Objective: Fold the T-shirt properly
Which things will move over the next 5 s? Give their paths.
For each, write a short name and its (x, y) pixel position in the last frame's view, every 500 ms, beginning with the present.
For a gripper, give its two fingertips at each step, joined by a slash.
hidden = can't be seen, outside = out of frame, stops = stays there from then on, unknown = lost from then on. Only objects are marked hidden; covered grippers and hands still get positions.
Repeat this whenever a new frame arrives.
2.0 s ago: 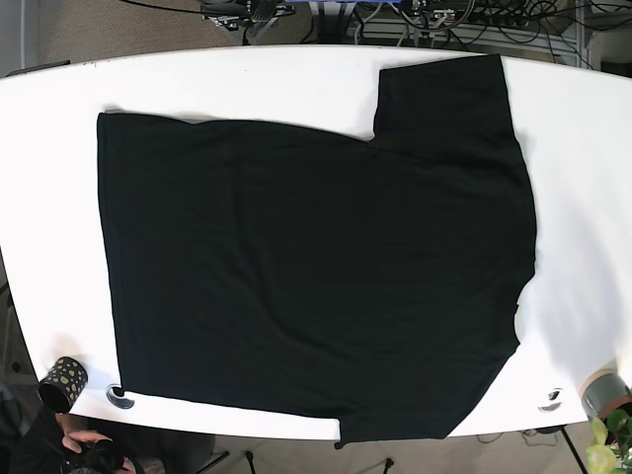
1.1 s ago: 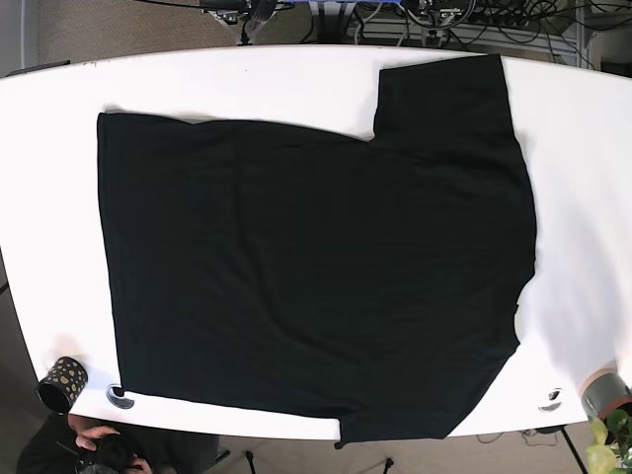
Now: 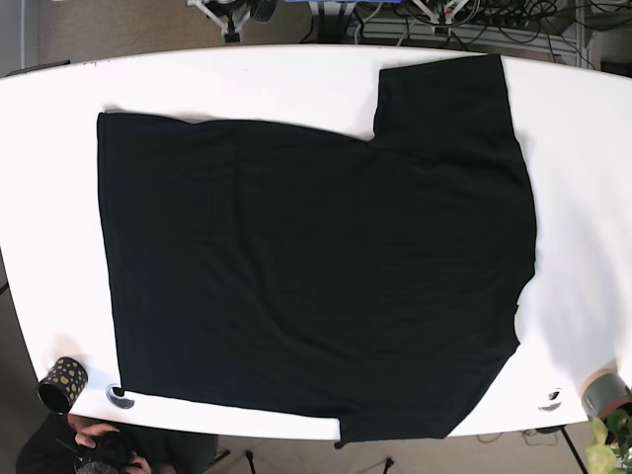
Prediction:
robot's left gripper: (438, 5)/(423, 4) (461, 3)/(446, 2) (478, 7)/(462, 5) (509, 20)/(491, 19) (544, 55)/(525, 55) (557, 92)/(518, 94) (560, 119)/(521, 122) (552, 127)/(513, 130) (547, 128)/(508, 130) stops
robot's right gripper: (247, 15)/(228, 16) outside outside outside (209, 28)/(185, 28) (210, 85)/(179, 85) (214, 130)/(169, 129) (121, 169)/(86, 151) (82, 152)/(66, 125) (106, 139)/(93, 112) (112, 141)/(102, 121)

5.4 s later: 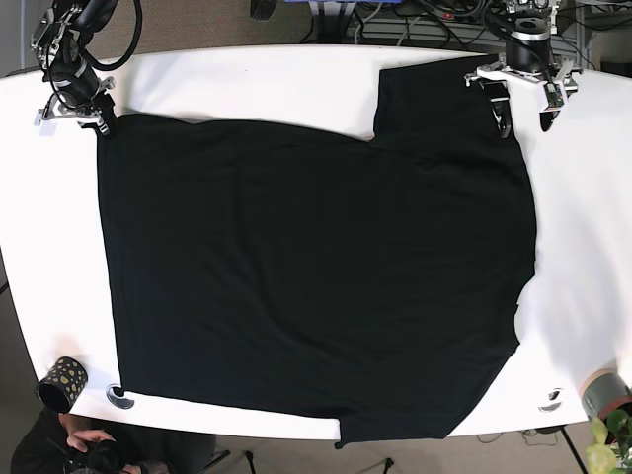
black T-shirt: (328, 261) (328, 261) (328, 261) (328, 261) (328, 261) (329, 261) (336, 242) (344, 224) (342, 236) (337, 257) (337, 268)
robot's left gripper: (545, 123)/(506, 128) (545, 124)/(514, 131) (531, 90)/(503, 93) (500, 77)/(474, 77) (485, 79)/(482, 79) (489, 79)/(488, 79) (512, 61)/(511, 61) (503, 37)/(503, 37) (515, 115)/(515, 114) (529, 203)/(529, 203) (513, 254)/(513, 254)
robot's right gripper: (108, 136)/(108, 135) (108, 138)/(107, 137) (108, 138)/(107, 137) (108, 138)/(107, 137) (110, 137)/(110, 136) (115, 132)/(114, 131) (123, 107)/(122, 106) (127, 86)/(126, 86) (123, 124)/(123, 124) (119, 163)/(118, 163) (118, 204)/(117, 204)

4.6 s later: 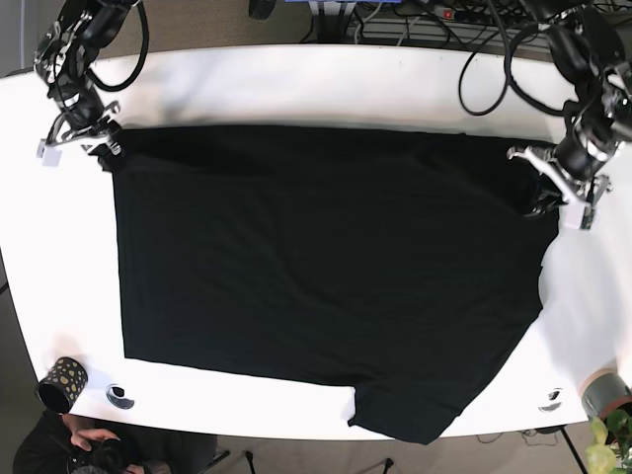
black T-shirt: (336, 261) (337, 270) (338, 278) (338, 284) (337, 285) (337, 285) (336, 285) (336, 285) (335, 285) (335, 285) (337, 267)
robot's left gripper: (527, 217)/(526, 217) (515, 264)/(515, 264) (496, 309)/(495, 309) (485, 330)/(485, 329) (512, 342)/(477, 340) (509, 339)/(470, 325) (516, 273)/(485, 256) (541, 267)/(510, 253) (557, 251)/(527, 245) (566, 232)/(537, 230) (538, 234)/(535, 234)
robot's right gripper: (114, 171)/(114, 170) (119, 212)/(119, 211) (113, 238)/(113, 237) (108, 263)/(107, 262) (115, 275)/(96, 250) (110, 245)/(79, 217) (122, 196)/(87, 178) (128, 193)/(114, 186) (124, 190)/(122, 189) stops

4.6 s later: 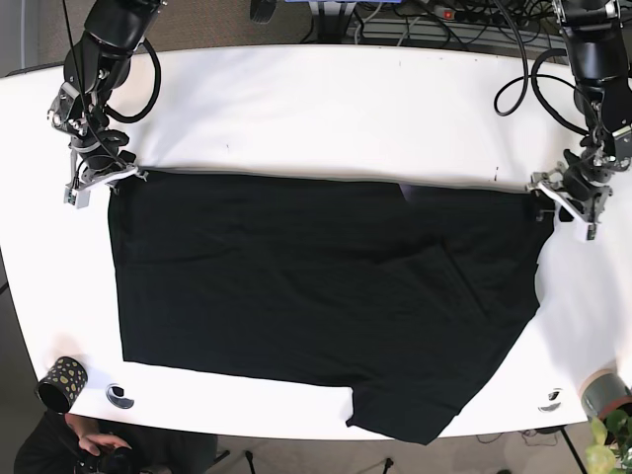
black T-shirt: (335, 285) (338, 262) (340, 239) (344, 213) (348, 187) stops
robot's left gripper: (559, 228)/(531, 226) (536, 234)/(533, 233) (530, 186)/(528, 184) (546, 134)/(543, 133) (556, 109)/(554, 108) (578, 128)/(546, 110) (577, 171)/(543, 151) (563, 220)/(528, 201) (564, 228)/(528, 210) (569, 245)/(534, 230) (561, 257)/(526, 242)
robot's right gripper: (126, 190)/(124, 189) (129, 190)/(127, 189) (119, 171)/(117, 170) (121, 123)/(118, 122) (132, 87)/(129, 87) (145, 88)/(115, 87) (117, 125)/(74, 120) (128, 197)/(86, 191) (126, 260)/(89, 250) (134, 276)/(100, 264) (152, 283)/(127, 275)

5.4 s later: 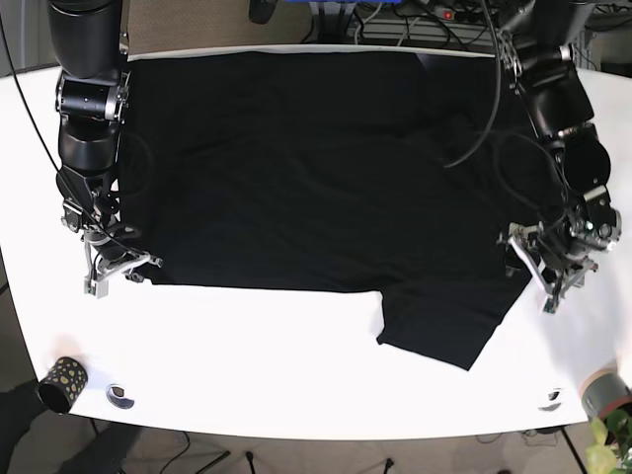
black T-shirt: (349, 183) (349, 183) (349, 183) (349, 183) (349, 183) (349, 184) (349, 185) (349, 184) (350, 178) (354, 162) (359, 147)
robot's left gripper: (542, 287)/(507, 276) (528, 313)/(487, 318) (533, 314)/(491, 317) (520, 299)/(487, 299) (502, 293)/(500, 293) (502, 296)/(501, 296) (502, 313)/(500, 312) (500, 315)/(499, 314) (499, 282)/(497, 281) (509, 245)/(508, 244) (529, 228)/(527, 227)
robot's right gripper: (141, 276)/(140, 276) (141, 275)/(140, 275) (143, 276)/(142, 275) (146, 277)/(145, 276) (146, 274)/(145, 274) (152, 273)/(150, 273) (139, 286)/(137, 286) (129, 282)/(128, 282) (114, 255)/(113, 255) (109, 224)/(108, 224) (105, 198)/(103, 198)

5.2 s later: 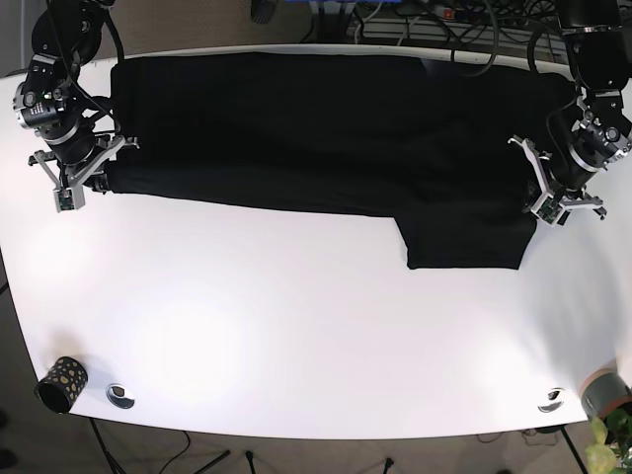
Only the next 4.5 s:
black T-shirt: (360, 142) (366, 133) (371, 124) (372, 122) (372, 122) (368, 138) (365, 158) (361, 178) stops
robot's left gripper: (529, 216)/(527, 215) (559, 210)/(557, 209) (572, 179)/(571, 178) (575, 173)/(541, 149) (578, 168)/(544, 149) (560, 148)/(550, 143) (544, 204)/(520, 192) (561, 273)/(526, 257) (522, 300)/(490, 294) (499, 292)/(469, 286)
robot's right gripper: (102, 186)/(101, 187) (97, 168)/(95, 168) (112, 141)/(111, 141) (139, 139)/(88, 138) (180, 163)/(133, 165) (168, 155)/(151, 153) (154, 187)/(133, 183) (153, 186)/(131, 182) (156, 187)/(134, 183) (159, 188)/(137, 183)

